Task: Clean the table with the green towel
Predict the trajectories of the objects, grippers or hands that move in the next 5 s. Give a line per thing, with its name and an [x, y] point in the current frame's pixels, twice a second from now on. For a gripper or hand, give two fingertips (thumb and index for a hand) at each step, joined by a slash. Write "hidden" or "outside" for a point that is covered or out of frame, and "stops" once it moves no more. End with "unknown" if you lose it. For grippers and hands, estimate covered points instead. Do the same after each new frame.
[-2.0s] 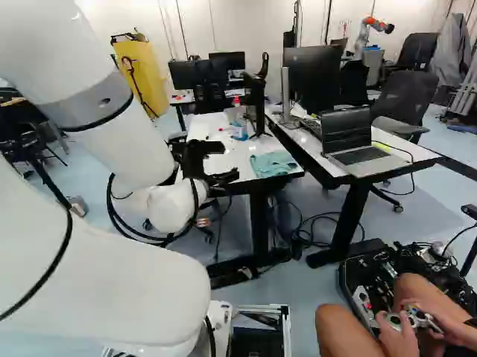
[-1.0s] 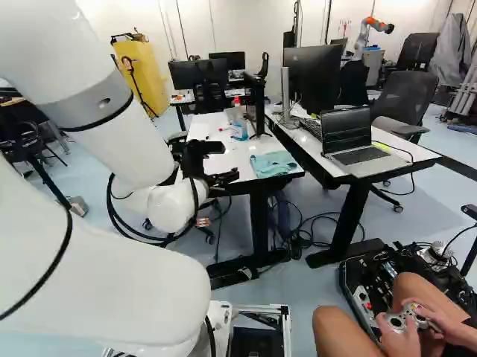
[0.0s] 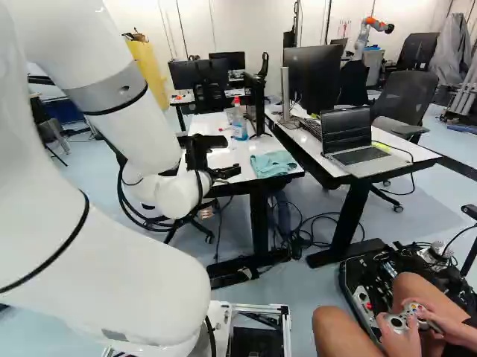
robot's right gripper: [207, 167]/[239, 167] [211, 160]/[243, 160] [222, 154]/[254, 156] [234, 148]/[266, 151] [246, 143]/[279, 147] [257, 144]/[289, 149] [260, 146]/[290, 151] [260, 150]/[289, 155] [261, 154]/[289, 158] [261, 158]/[289, 163] [262, 160]/[290, 165]

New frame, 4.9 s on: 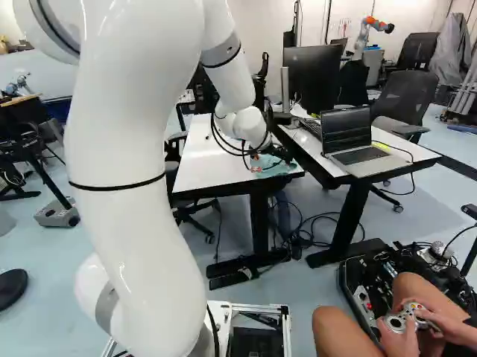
green towel: [274, 164] [274, 164] [271, 164] [270, 162] [270, 159] [264, 152] [256, 149] [246, 147] [243, 147] [241, 146] [240, 144]
robot's right gripper: [262, 160]/[290, 165] [262, 160]/[290, 165] [269, 162]/[284, 165] [275, 164]/[278, 164] [274, 157]/[278, 158] [268, 147]/[271, 147] [257, 142]/[261, 143] [249, 141]/[252, 141] [245, 139]/[248, 139] [243, 137]/[246, 137] [242, 136]/[245, 136]

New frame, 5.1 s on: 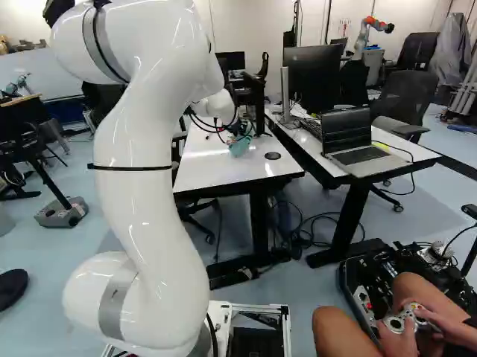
green towel: [240, 144] [240, 146] [240, 147] [241, 148] [241, 149] [240, 149] [240, 149] [239, 149] [238, 149] [236, 148] [228, 150]
robot's right gripper: [242, 136]/[245, 136] [243, 139]/[246, 139] [244, 143]/[246, 143] [244, 143]/[246, 143] [244, 144]/[246, 144] [243, 146]/[246, 146] [243, 147]/[246, 147] [243, 147]/[246, 147] [243, 147]/[246, 147] [239, 145]/[242, 145] [230, 147]/[233, 147]

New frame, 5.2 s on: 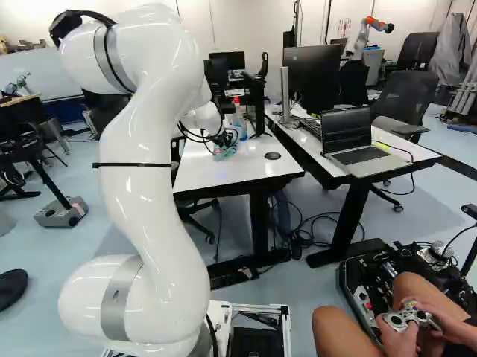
green towel: [224, 151] [226, 154] [235, 153] [239, 151] [235, 149] [227, 149] [223, 152] [222, 154] [231, 153] stops
robot's right gripper: [227, 148]/[230, 148] [230, 151]/[233, 151] [239, 151]/[242, 151] [245, 148]/[248, 148] [239, 146]/[242, 146] [231, 146]/[233, 146] [223, 148]/[226, 148] [226, 151]/[229, 151] [236, 151]/[239, 151] [243, 150]/[246, 150] [241, 148]/[244, 148]

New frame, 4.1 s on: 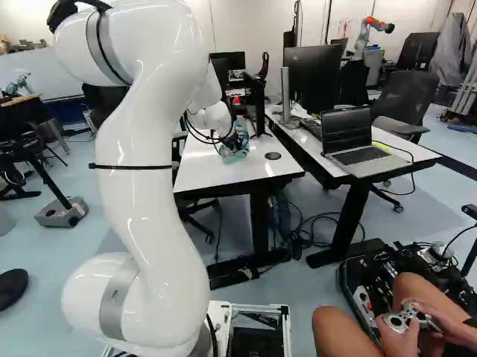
green towel: [234, 153] [232, 154] [230, 155] [227, 156] [222, 158] [219, 159] [222, 159] [232, 159] [242, 159] [253, 159] [261, 158]
human hand on the left: [415, 319]/[380, 316] [415, 321]/[380, 315] [415, 322]/[381, 314] [414, 324]/[381, 312] [412, 321]/[381, 312] [411, 318]/[381, 312] [418, 315]/[384, 310] [423, 316]/[388, 308] [421, 317]/[387, 310] stops
human hand on the right: [416, 306]/[402, 300] [416, 307]/[403, 300] [417, 309]/[403, 300] [417, 310]/[403, 300] [416, 309]/[402, 300] [415, 309]/[402, 300] [420, 307]/[407, 299] [426, 306]/[413, 298] [426, 305]/[411, 299] stops
robot's right gripper: [238, 151]/[241, 151] [243, 150]/[246, 150] [239, 148]/[242, 148] [230, 152]/[233, 152] [222, 152]/[225, 152] [222, 152]/[225, 152] [224, 152]/[227, 152] [234, 153]/[237, 153] [245, 153]/[248, 153] [256, 153]/[260, 153] [267, 152]/[271, 153]

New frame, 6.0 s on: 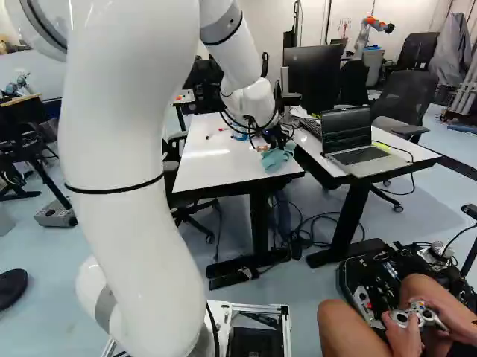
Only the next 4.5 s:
silver game controller: [416, 317] [413, 317] [410, 318] [414, 321] [415, 327] [417, 329] [420, 326] [423, 324] [429, 333] [431, 340]
human hand on the left: [413, 315]/[386, 312] [411, 315]/[385, 312] [408, 315]/[383, 312] [410, 315]/[385, 310] outside outside outside outside [403, 332]/[390, 328] [405, 332]/[394, 334]
human hand on the right: [426, 303]/[411, 300] [422, 303]/[406, 300] [419, 303]/[402, 301] [422, 303]/[402, 301] [425, 306]/[401, 305] [426, 307]/[402, 306] [431, 307]/[405, 304] [436, 307]/[409, 302] [438, 314]/[412, 313] [437, 320]/[414, 320]
robot's right gripper: [281, 151]/[285, 151] [273, 148]/[293, 152] [268, 147]/[297, 151] [268, 147]/[296, 151] [263, 147]/[292, 152] [254, 149]/[282, 153] [240, 153]/[269, 156] [224, 159]/[255, 161] [213, 165]/[245, 166] [206, 169]/[239, 170]

